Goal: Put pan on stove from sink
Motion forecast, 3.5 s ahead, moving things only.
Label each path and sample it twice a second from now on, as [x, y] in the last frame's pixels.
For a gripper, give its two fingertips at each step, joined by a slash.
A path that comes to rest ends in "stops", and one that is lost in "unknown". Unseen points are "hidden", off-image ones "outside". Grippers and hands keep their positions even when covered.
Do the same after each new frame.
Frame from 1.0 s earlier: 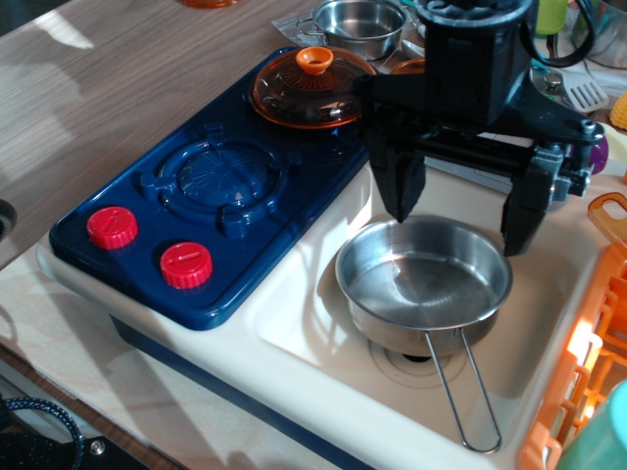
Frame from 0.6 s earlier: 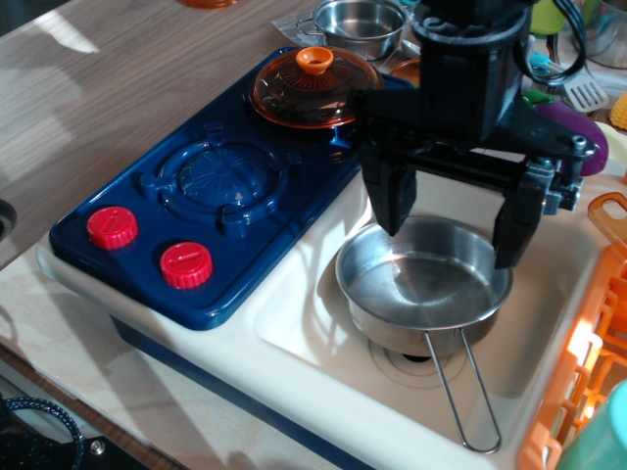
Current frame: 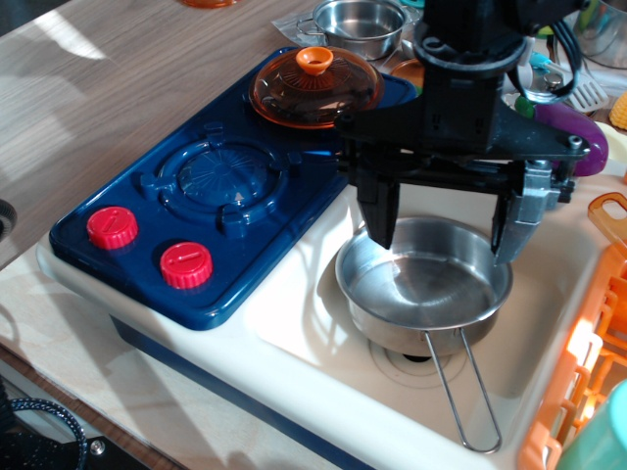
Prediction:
steel pan with wire handle: [424, 292] [424, 292] [424, 292] [424, 292] [448, 284] [484, 261] [418, 223] [336, 200]
black robot gripper: [386, 249]/[498, 264] [358, 303]/[470, 300] [334, 343]/[434, 325] [348, 355]/[428, 334] [375, 330]/[411, 316] [388, 274]/[404, 268] [317, 241]/[340, 234] [237, 230]/[262, 221]

